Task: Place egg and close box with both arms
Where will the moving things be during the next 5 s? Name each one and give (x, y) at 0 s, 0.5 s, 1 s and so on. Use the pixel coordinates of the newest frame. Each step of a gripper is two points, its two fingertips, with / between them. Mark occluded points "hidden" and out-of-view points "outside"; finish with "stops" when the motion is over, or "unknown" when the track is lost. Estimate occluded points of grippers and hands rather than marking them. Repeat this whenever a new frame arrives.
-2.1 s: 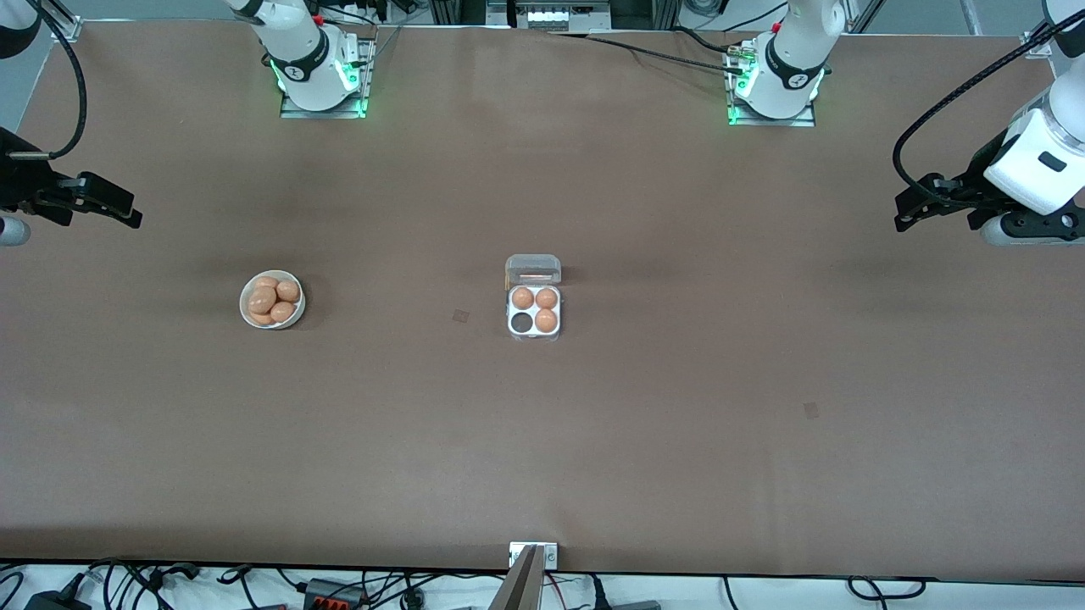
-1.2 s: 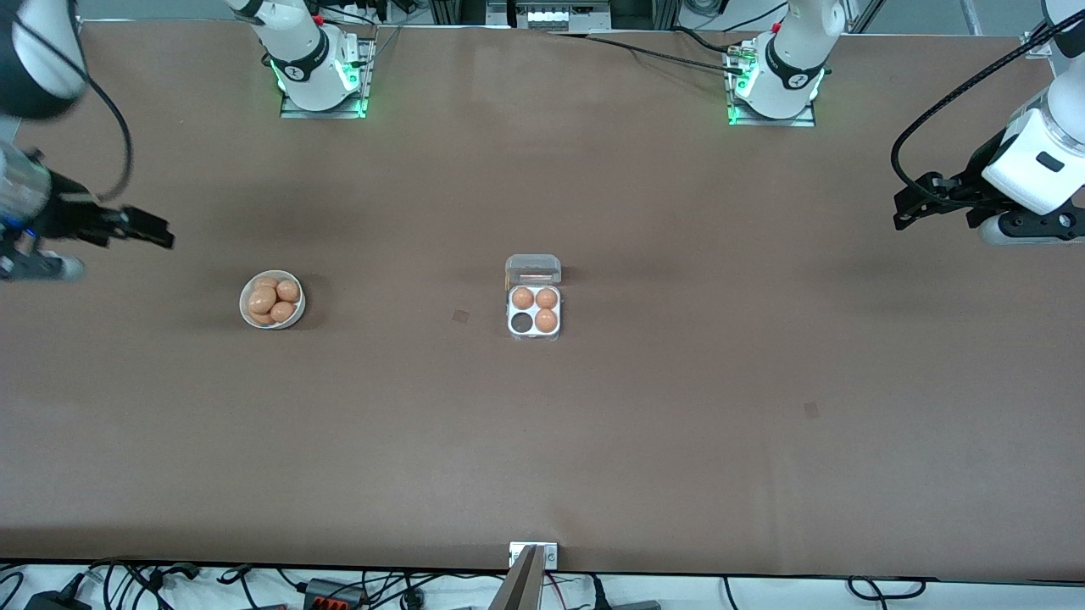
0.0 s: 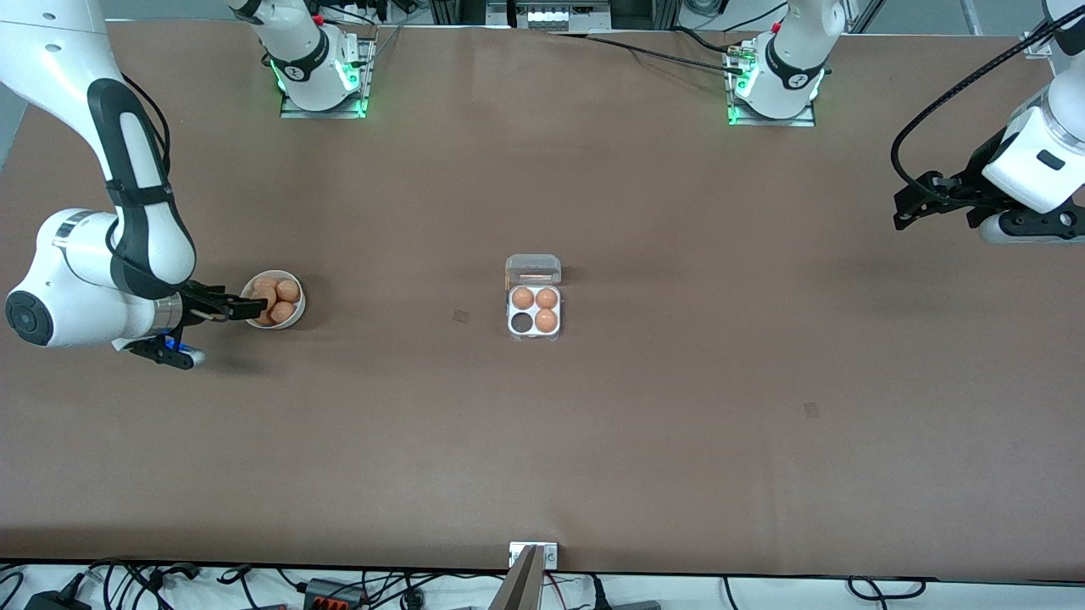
brown egg: (261, 300) (261, 300) (261, 300) (261, 300) (260, 300) (265, 305) (320, 319) (450, 323) (513, 318) (522, 320) (522, 321)
robot's left gripper: (899, 223)/(968, 221) (898, 223)/(967, 221) (893, 233)/(962, 233) (889, 233)/(958, 233) (889, 233)/(958, 233) (885, 233)/(954, 233) (884, 233)/(953, 233) (884, 233)/(953, 233) (882, 233)/(951, 233) stops
robot's right gripper: (222, 291)/(262, 303) (237, 294)/(274, 306) (238, 294)/(274, 307) (247, 296)/(275, 306) (252, 297)/(270, 304) (240, 302)/(259, 307) (314, 333)/(337, 330) (435, 336)/(460, 330) (499, 335)/(522, 330) (510, 334)/(533, 332) (509, 331)/(532, 328)

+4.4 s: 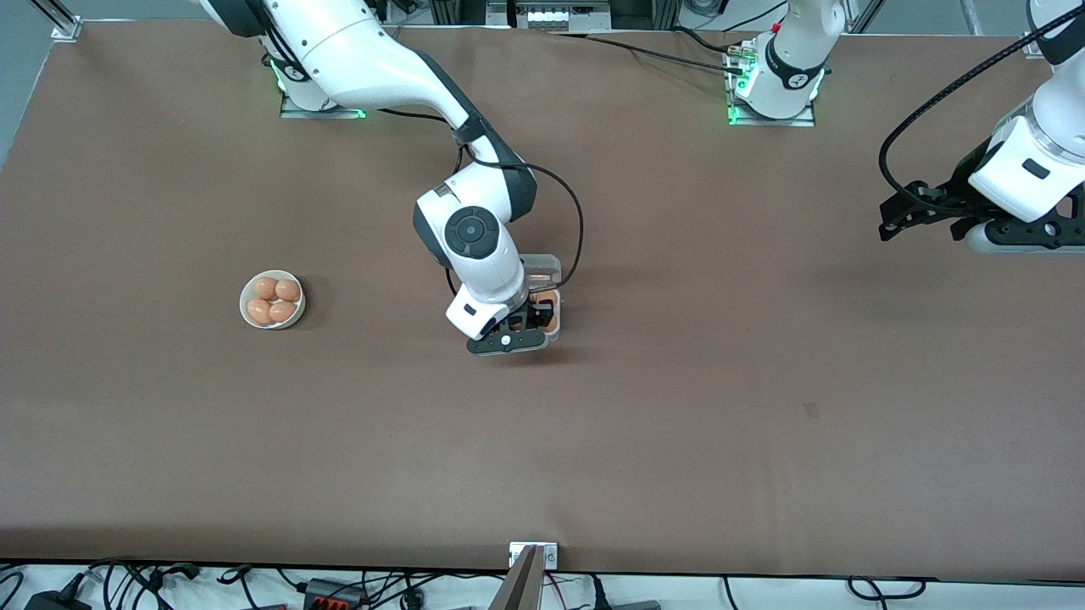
robot's left gripper: (884, 234)/(951, 234) (880, 236)/(946, 235) (875, 238)/(940, 235) (881, 242)/(945, 238) (872, 245)/(937, 242) (863, 244)/(929, 242) (883, 257)/(949, 254) (883, 254)/(939, 250) (884, 239)/(892, 239) (761, 213)/(763, 213) (620, 199)/(620, 199)
robot's right gripper: (510, 335)/(532, 332) (510, 332)/(533, 330) (508, 329)/(530, 326) (494, 323)/(540, 320) (402, 334)/(455, 340) (262, 340)/(317, 351) (135, 322)/(193, 332) (50, 287)/(113, 293) (57, 255)/(122, 259) (68, 236)/(132, 240) (71, 231)/(135, 235)

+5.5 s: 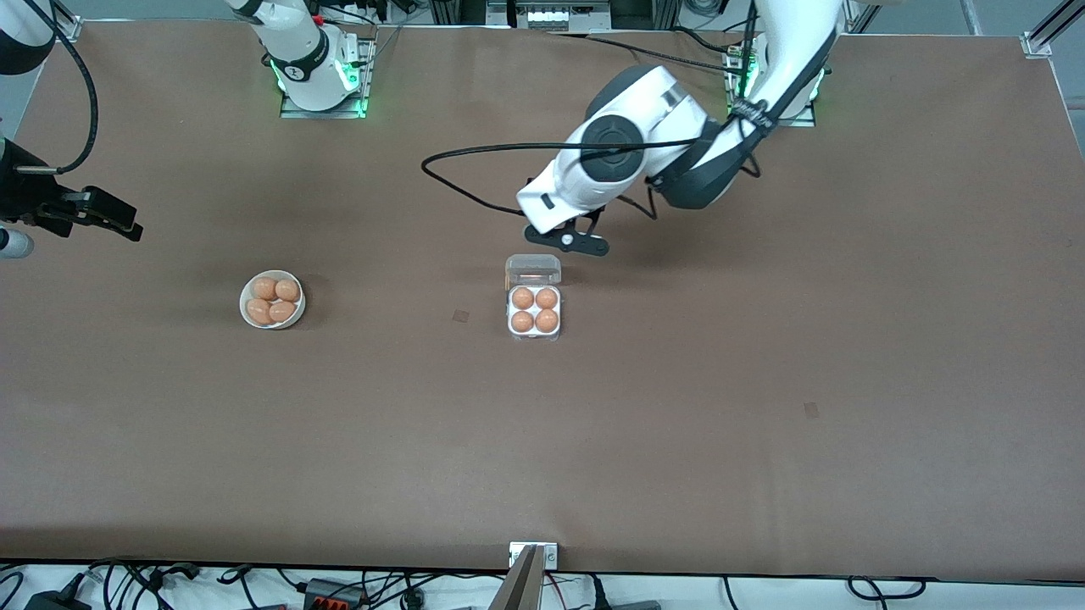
robot's left gripper: (558, 201)/(558, 201) (541, 213)/(541, 213) (544, 229)/(544, 229) (542, 251)/(543, 251) (537, 280)/(537, 280) (542, 304)/(542, 304) (539, 313)/(540, 313) (536, 320)/(536, 320) (573, 330)/(574, 330) (681, 348)/(681, 348) (797, 315)/(797, 315)

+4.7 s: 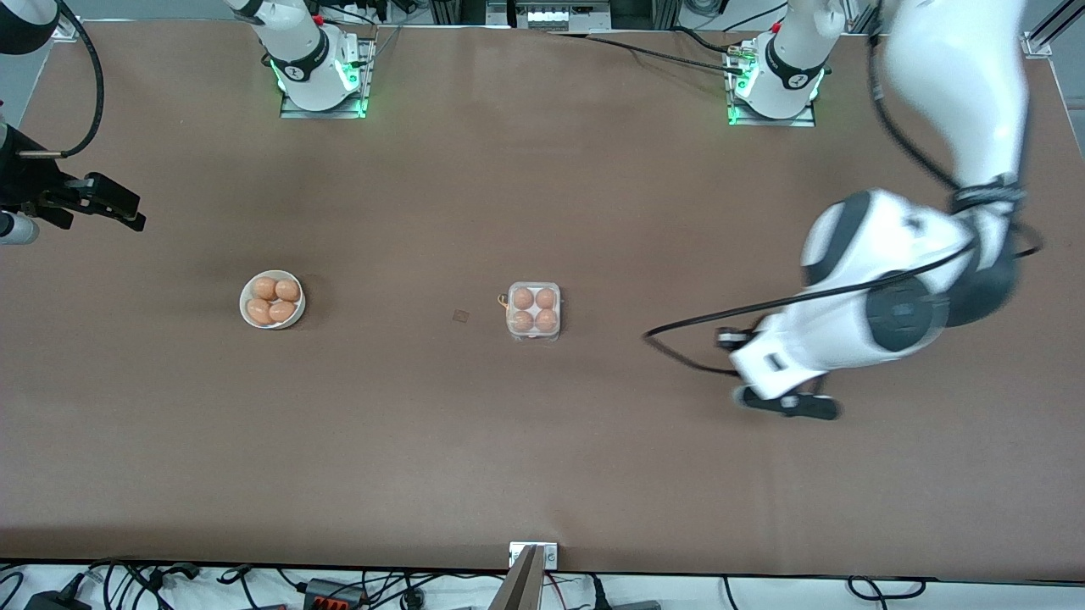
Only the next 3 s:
robot's left gripper: (738, 348)/(739, 348) (817, 276)/(818, 276) (820, 264)/(821, 264) (854, 261)/(856, 261) (895, 272)/(926, 275) (896, 257)/(964, 262) (895, 239)/(960, 245)

